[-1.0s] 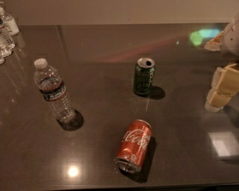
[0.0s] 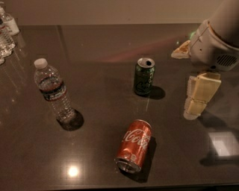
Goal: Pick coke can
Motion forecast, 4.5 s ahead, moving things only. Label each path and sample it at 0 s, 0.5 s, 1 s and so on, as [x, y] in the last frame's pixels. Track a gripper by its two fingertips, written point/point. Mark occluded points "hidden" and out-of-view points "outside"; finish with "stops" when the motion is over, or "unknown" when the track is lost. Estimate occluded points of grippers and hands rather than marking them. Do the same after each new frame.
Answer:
red coke can: [134, 146] [134, 146] [134, 146] [134, 146] [134, 146] [134, 146] [134, 146] [134, 147] [132, 143] [132, 128]
robot gripper: [172, 56]/[189, 118] [149, 68]/[178, 132] [125, 79]/[168, 145] [105, 94]/[162, 157] [101, 109]/[166, 160] [102, 119]/[171, 161] [106, 124]/[174, 160] [118, 133]/[157, 153] [120, 133]/[149, 148] [122, 118]/[149, 135]

